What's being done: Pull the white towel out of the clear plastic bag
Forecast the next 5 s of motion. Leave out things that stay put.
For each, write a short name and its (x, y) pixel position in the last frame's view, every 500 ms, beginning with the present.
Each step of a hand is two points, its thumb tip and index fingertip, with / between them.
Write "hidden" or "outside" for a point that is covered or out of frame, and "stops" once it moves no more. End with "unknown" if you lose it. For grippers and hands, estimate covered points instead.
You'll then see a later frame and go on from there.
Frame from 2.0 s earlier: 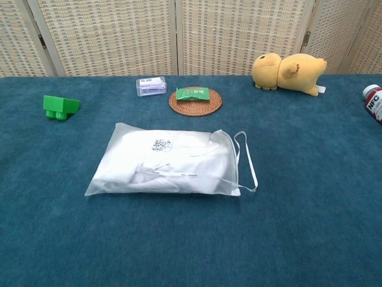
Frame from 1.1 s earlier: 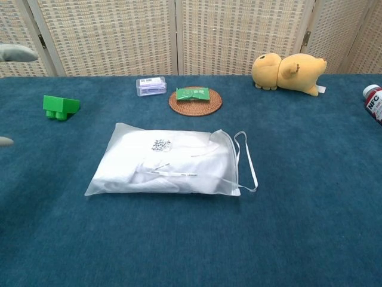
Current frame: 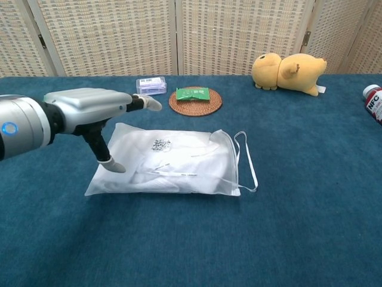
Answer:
clear plastic bag: (168, 162) (168, 162) (168, 163) (169, 162) (170, 158) (171, 147) (182, 130) (186, 122) (198, 115) stops
white towel: (167, 161) (167, 162) (167, 162) (168, 161) (170, 157) (172, 146) (183, 129) (187, 122) (198, 115) stops
left robot hand: (124, 170)/(161, 108) (134, 176)/(169, 118) (138, 182)/(169, 130) (143, 182)/(173, 129) (150, 177)/(174, 132) (158, 167)/(176, 121) (168, 154)/(190, 101) (171, 147)/(194, 93) (179, 142)/(202, 82) stops
right robot hand: outside outside outside outside outside outside outside (321, 101)/(308, 65) (287, 109)/(273, 65) (281, 116)/(260, 65) (267, 109)/(244, 74)

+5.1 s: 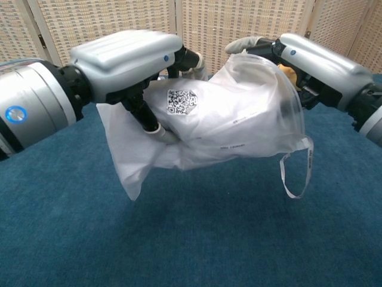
clear plastic bag: (198, 117) (184, 123) (167, 133) (186, 145) (203, 147) (213, 148) (220, 150) (222, 150) (224, 148) stops
white towel: (198, 116) (183, 124) (166, 134) (184, 147) (201, 149) (210, 150) (216, 151) (219, 151) (220, 150) stops
left robot hand: (178, 141)/(205, 81) (160, 148)/(187, 81) (132, 154)/(168, 77) (124, 161)/(162, 85) (128, 168)/(168, 105) (130, 180)/(163, 134) (134, 194)/(158, 161) (139, 207)/(162, 178) (148, 211)/(170, 183) (156, 210)/(176, 183) (162, 211)/(180, 185)
right robot hand: (265, 108)/(242, 76) (241, 104)/(224, 79) (215, 108)/(201, 83) (226, 121)/(214, 97) (249, 123)/(237, 103) (260, 126)/(247, 107) (267, 132)/(256, 114) (269, 132)/(259, 115) (270, 130)/(260, 112) (272, 129)/(262, 112) (273, 131)/(263, 114)

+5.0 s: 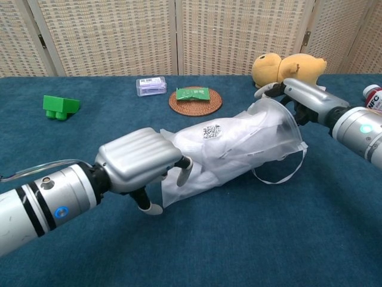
clear plastic bag: (226, 149) (226, 149) (226, 149) (226, 149) (226, 149) (226, 149) (226, 148) (226, 148) (227, 148) (227, 147) (213, 136)
white towel: (223, 150) (223, 150) (223, 150) (223, 151) (222, 151) (222, 151) (223, 150) (223, 149) (224, 148) (227, 147) (228, 130)
left robot hand: (162, 211)/(180, 185) (167, 203)/(177, 188) (162, 204)/(177, 188) (165, 206)/(178, 190) (167, 203)/(178, 189) (170, 199)/(178, 189) (175, 190)/(178, 189) (174, 189)/(177, 190) (173, 190)/(175, 191) (165, 187)/(169, 188) (142, 168)/(144, 169)
right robot hand: (273, 131)/(263, 114) (273, 132)/(263, 115) (273, 132)/(262, 115) (273, 132)/(262, 115) (271, 133)/(261, 117) (271, 134)/(260, 117) (272, 134)/(261, 117) (273, 132)/(262, 115) (275, 130)/(264, 114) (277, 123)/(269, 108) (285, 98)/(281, 84)

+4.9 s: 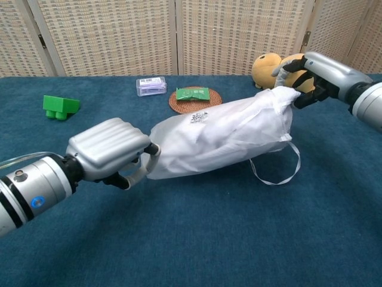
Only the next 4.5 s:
clear plastic bag: (217, 137) (181, 134) (144, 139) (120, 139) (109, 139) stops
white towel: (227, 133) (245, 120) (275, 116) (287, 106) (272, 114) (255, 134) (250, 140) stops
left robot hand: (146, 170)/(148, 171) (111, 159)/(114, 161) (72, 153)/(76, 155) (49, 149)/(51, 152) (36, 146)/(39, 149) (34, 162)/(59, 107) (28, 150)/(52, 89) outside outside outside
right robot hand: (283, 102)/(278, 88) (298, 79)/(293, 63) (309, 62)/(304, 45) (321, 43)/(316, 26) (299, 50)/(293, 33) (266, 72)/(262, 34) (278, 78)/(272, 35) (346, 97)/(330, 45) outside outside

